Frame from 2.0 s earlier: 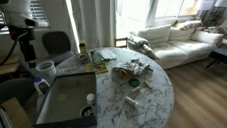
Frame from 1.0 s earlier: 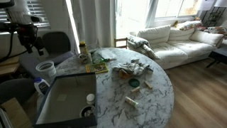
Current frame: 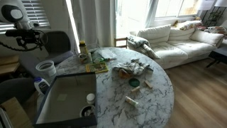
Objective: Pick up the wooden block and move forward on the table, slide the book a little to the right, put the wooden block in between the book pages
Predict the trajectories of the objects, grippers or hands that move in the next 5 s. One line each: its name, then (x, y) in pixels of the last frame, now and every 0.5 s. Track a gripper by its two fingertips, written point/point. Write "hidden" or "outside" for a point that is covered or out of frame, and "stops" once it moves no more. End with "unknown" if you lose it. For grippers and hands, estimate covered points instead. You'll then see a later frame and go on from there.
gripper: (42, 50)/(29, 51) (43, 50)/(30, 51) (57, 52)/(46, 52) (62, 54)/(52, 53) (67, 60)/(59, 58) (75, 66)/(69, 62) (77, 73)/(71, 69) (77, 78)/(73, 73) (75, 79)/(73, 75) (75, 77)/(74, 75) (79, 70)/(78, 69)

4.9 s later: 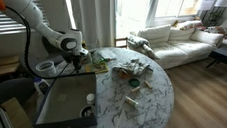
small wooden block: (78, 71) (80, 68) (82, 65) (84, 65) (87, 65) (89, 66) (88, 68) (88, 69) (89, 69) (91, 68) (93, 67)
yellow book: (97, 68) (97, 68) (97, 68) (97, 68) (97, 68) (97, 68) (97, 68) (97, 68) (97, 68) (99, 68) (102, 68)
gripper: (78, 73)/(77, 71) (80, 66)/(77, 65) (80, 65)/(77, 64) (82, 66)/(79, 66) (87, 63)/(80, 62) (91, 64)/(83, 63) (92, 66)/(85, 65) (92, 67)/(85, 65) (93, 67)/(88, 66) (93, 66)/(91, 66) (97, 64)/(97, 64)

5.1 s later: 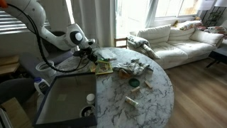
small wooden block: (93, 67) (86, 68) (79, 69) (80, 70) (78, 70) stops
yellow book: (102, 68) (96, 69) (90, 70) (92, 72) (93, 76) (95, 76) stops
gripper: (97, 65)/(97, 65) (93, 67)/(93, 67) (85, 66)/(85, 66) (85, 69)/(85, 69) (87, 73)/(87, 73) (87, 73)/(85, 72) (86, 65)/(82, 63) (82, 63)/(76, 61) (81, 66)/(73, 65) (82, 67)/(73, 66) (80, 69)/(76, 69)

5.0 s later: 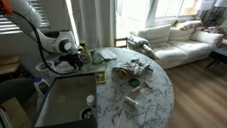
small wooden block: (78, 70) (79, 69) (84, 67) (83, 68) (82, 69) (82, 71) (83, 72) (83, 71) (84, 71) (85, 71) (86, 71)
gripper: (80, 69)/(76, 69) (80, 69)/(77, 69) (83, 67)/(81, 67) (85, 69)/(82, 69) (83, 71)/(80, 71) (84, 71)/(81, 71) (85, 71)/(82, 71) (84, 70)/(81, 71) (86, 70)/(83, 70) (88, 70)/(85, 70) (88, 71)/(85, 71)

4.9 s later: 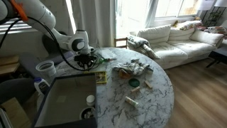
small wooden block: (86, 71) (86, 71) (86, 71) (85, 72) (82, 73) (79, 74) stops
gripper: (88, 70)/(85, 71) (89, 71)/(86, 71) (88, 71)/(85, 71) (87, 71)/(84, 71) (84, 72)/(81, 72) (81, 73)/(78, 73) (82, 73)/(79, 73) stops

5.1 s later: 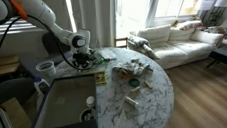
small wooden block: (79, 74) (80, 74) (80, 74) (80, 74) (80, 74) (80, 74) (81, 74) (81, 74) (83, 73) (84, 73) (85, 72)
gripper: (82, 72)/(79, 72) (82, 73)/(79, 73) (82, 73)/(79, 73) (82, 73)/(79, 73) (83, 73)/(79, 73) (82, 72)/(79, 72) (82, 73)/(79, 73) (83, 73)/(80, 73) (84, 73)/(81, 73) (86, 72)/(83, 72) (89, 72)/(86, 72)

